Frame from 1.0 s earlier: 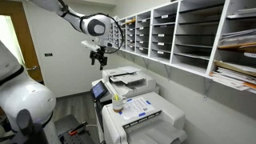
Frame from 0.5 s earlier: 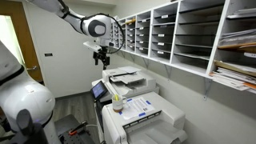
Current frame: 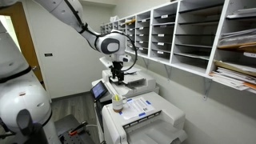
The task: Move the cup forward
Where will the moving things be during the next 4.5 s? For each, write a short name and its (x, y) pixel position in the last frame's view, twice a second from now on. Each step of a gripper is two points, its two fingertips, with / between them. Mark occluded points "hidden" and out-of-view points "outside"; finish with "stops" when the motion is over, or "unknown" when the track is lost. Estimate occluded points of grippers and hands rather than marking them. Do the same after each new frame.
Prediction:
white mug with brown base: (118, 104) (118, 104) (118, 104) (118, 104) (118, 104) (120, 104) (130, 104) (136, 107) stops
gripper: (120, 84)/(114, 79) (123, 97)/(118, 92) (124, 98)/(119, 93) (123, 104)/(119, 98) (121, 106)/(119, 103) (121, 104)/(121, 104) (132, 103)/(132, 103) (137, 107)/(137, 107) (138, 107)/(136, 105) (135, 101)/(131, 95)

